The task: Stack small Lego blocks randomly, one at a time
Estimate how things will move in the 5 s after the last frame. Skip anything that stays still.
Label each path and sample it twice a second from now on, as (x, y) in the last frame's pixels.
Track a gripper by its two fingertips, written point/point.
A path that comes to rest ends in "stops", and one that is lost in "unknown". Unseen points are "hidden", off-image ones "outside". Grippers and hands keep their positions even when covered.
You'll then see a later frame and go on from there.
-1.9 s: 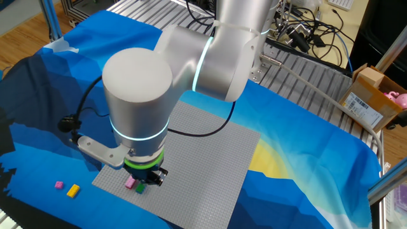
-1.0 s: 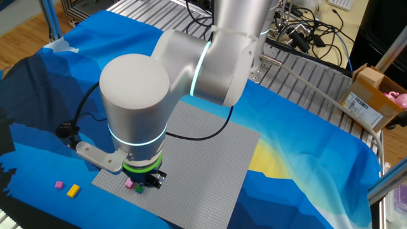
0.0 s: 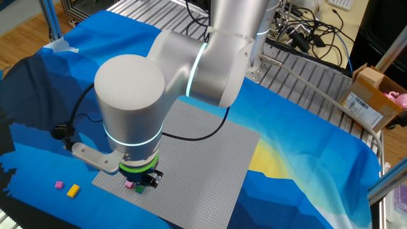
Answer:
gripper: (139, 182)/(139, 182) (138, 181)/(138, 181) (141, 180)/(141, 180) (142, 179)/(142, 179) (139, 183)/(138, 183) (143, 186)/(132, 181) (132, 189)/(126, 186) (122, 193)/(110, 186) (104, 198)/(91, 191) (91, 196)/(78, 189) (84, 194)/(72, 187)

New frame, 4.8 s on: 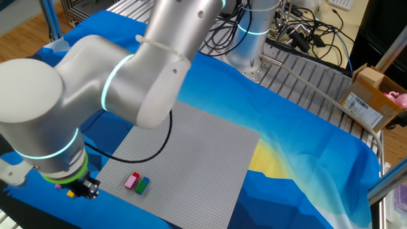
gripper: (87, 193)/(75, 186) (82, 196)/(69, 190) (82, 194)/(69, 187) (80, 196)/(67, 190) (79, 194)/(71, 190) (77, 193)/(73, 191) (85, 195)/(81, 193) (110, 183)/(106, 180) (120, 188)/(116, 186) (132, 179)/(128, 177) (131, 183)/(127, 180)

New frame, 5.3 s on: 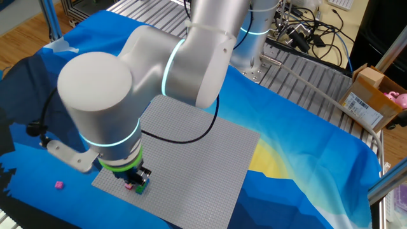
gripper: (133, 180)/(129, 178) (132, 183)/(128, 180) (132, 181)/(129, 179) (131, 180)/(127, 177) (131, 181)/(126, 179) (131, 181)/(127, 178) (130, 181)/(126, 179) (131, 183)/(126, 180) (134, 181)/(122, 174) (134, 179)/(122, 172) (128, 175)/(127, 175)

